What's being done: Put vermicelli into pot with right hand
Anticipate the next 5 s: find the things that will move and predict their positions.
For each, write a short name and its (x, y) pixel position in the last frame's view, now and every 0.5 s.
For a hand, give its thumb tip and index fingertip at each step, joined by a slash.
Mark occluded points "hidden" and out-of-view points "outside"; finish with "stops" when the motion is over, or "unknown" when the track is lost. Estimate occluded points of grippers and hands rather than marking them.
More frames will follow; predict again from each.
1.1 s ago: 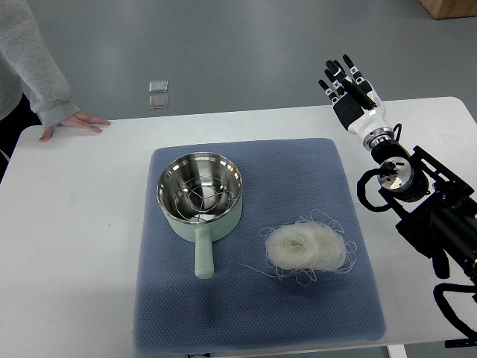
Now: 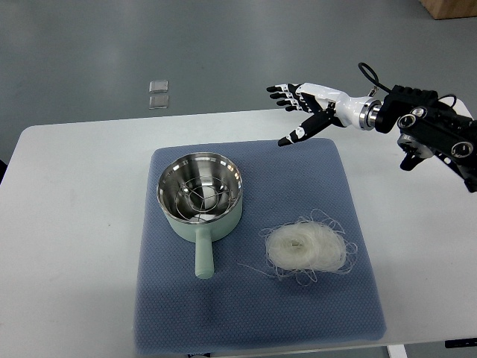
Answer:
white vermicelli bundle: (307, 247) (307, 247) (307, 247) (307, 247) (307, 247) (300, 234) (274, 175) (248, 115) (185, 141) (183, 185) (187, 194)
black and white robot hand (right): (280, 143)/(269, 89) (292, 178)/(270, 129) (304, 212)/(270, 168) (315, 244)/(272, 203) (320, 262)/(278, 221) (307, 254)/(273, 214) (279, 190)/(255, 148) (251, 126)/(236, 82) (188, 150)/(172, 112) (183, 202)/(152, 164) (203, 150)/(176, 127)

